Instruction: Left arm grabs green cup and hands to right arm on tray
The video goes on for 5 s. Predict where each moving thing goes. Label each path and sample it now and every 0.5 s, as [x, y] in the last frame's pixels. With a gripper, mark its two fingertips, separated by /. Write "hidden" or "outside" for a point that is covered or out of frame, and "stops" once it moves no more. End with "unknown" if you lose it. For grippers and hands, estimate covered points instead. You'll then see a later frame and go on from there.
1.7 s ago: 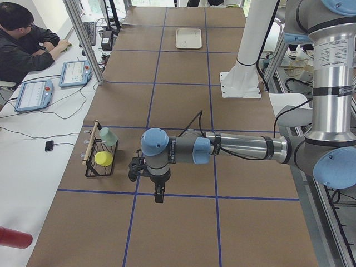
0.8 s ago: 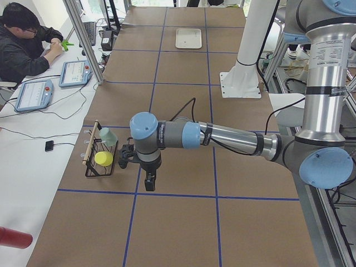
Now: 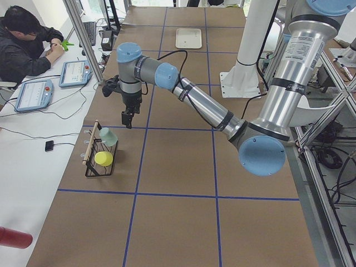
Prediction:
robot's left gripper: [129, 129]/[137, 115] [124, 122]/[130, 108] [113, 133]/[117, 119] [111, 135]/[113, 122] [111, 134]/[113, 122] [110, 138]/[112, 126] [109, 141]/[111, 129] [108, 141]/[110, 129] [107, 142]/[109, 131] [104, 142]/[107, 131] [104, 142]/[106, 132]

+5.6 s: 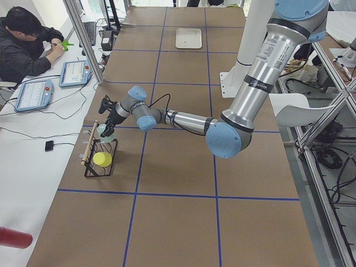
pale green cup: [106, 133] [104, 129] [101, 121] [99, 114] [103, 108] [106, 101] [116, 88] [128, 70] [140, 55] [148, 49] [153, 43]
robot's left gripper: [102, 136]/[105, 128] [101, 132]/[103, 123] [98, 128]/[100, 119] [94, 114]/[96, 104] [98, 105]/[98, 95] [105, 104]/[103, 94] [118, 94]/[115, 84] [132, 74]/[128, 64] [142, 60]/[136, 51] [155, 55]/[147, 47] [161, 49]/[152, 43]
robot's right gripper: [175, 8]/[175, 4] [175, 8]/[175, 4] [175, 8]/[175, 4] [174, 6]/[173, 2] [168, 8]/[166, 4] [155, 15]/[155, 11] [147, 21]/[149, 18] [147, 27]/[150, 28] [152, 28]/[155, 33] [160, 28]/[162, 35] [167, 30]/[168, 38]

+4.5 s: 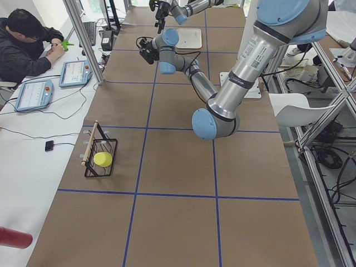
pale green cup: [147, 49] [152, 43] [157, 38] [161, 34] [165, 33] [168, 32] [170, 32] stops
robot's left gripper: [154, 55]/[146, 47] [161, 49]/[152, 43] [164, 44]/[154, 40] [166, 42]/[156, 38] [170, 42]/[160, 38] [173, 41]/[163, 37] [174, 41]/[165, 37] [175, 40]/[165, 37] stops
robot's right gripper: [160, 28]/[162, 35] [167, 29]/[167, 37] [170, 31]/[168, 39] [170, 31]/[168, 39] stops

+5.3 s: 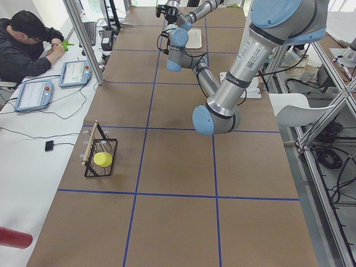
pale green cup: [172, 31] [172, 31] [172, 32] [171, 32] [169, 33] [166, 35] [161, 34] [156, 33] [153, 31] [162, 30] [171, 28]
robot's left gripper: [176, 39]/[167, 36] [176, 39]/[167, 36] [176, 39]/[166, 36] [176, 40]/[166, 37] [179, 41]/[165, 36] [178, 42]/[165, 37] [178, 43]/[165, 37] [176, 48]/[165, 39] [167, 59]/[161, 46] [156, 70]/[152, 56] [151, 73]/[147, 59]
robot's right gripper: [168, 34]/[168, 38] [168, 35]/[168, 38] [169, 36]/[168, 38] [169, 37]/[168, 38] [168, 37]/[168, 37] [165, 37]/[165, 37] [160, 39]/[160, 40] [152, 35]/[152, 35] [151, 29]/[151, 29] [156, 26]/[156, 26] [168, 25]/[168, 25]

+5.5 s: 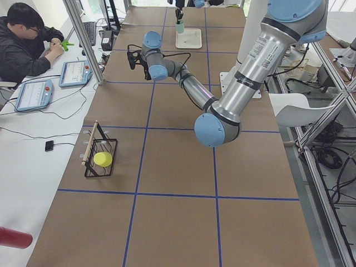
pale green cup: [180, 27] [185, 31] [187, 32] stops
robot's left gripper: [146, 79]/[143, 65] [143, 95]/[141, 81] [143, 104]/[141, 89] [143, 105]/[141, 90] [143, 106]/[141, 91] [139, 114]/[139, 99] [138, 136]/[142, 121] [151, 170]/[157, 153] [164, 183]/[168, 165] [168, 189]/[171, 170] [168, 190]/[171, 171]
robot's right gripper: [179, 25]/[179, 25] [184, 29]/[184, 29] [185, 30]/[185, 30] [187, 31]/[185, 29] [187, 27]/[184, 24] [179, 16]/[176, 12] [176, 4]/outside [178, 4]/outside [179, 3]/outside [180, 3]/outside [181, 2]/outside

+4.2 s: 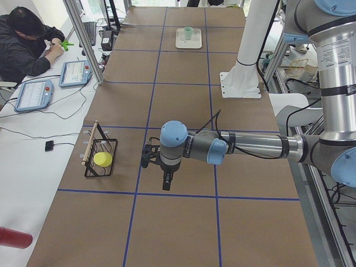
robot's left gripper: [167, 187]/[170, 168] [168, 190]/[171, 171] [168, 190]/[171, 171] [169, 190]/[172, 171] [169, 190]/[172, 171] [169, 193]/[173, 174] [165, 191]/[170, 172] [161, 189]/[166, 170] [156, 187]/[161, 168] [152, 187]/[158, 168] [152, 187]/[157, 168]

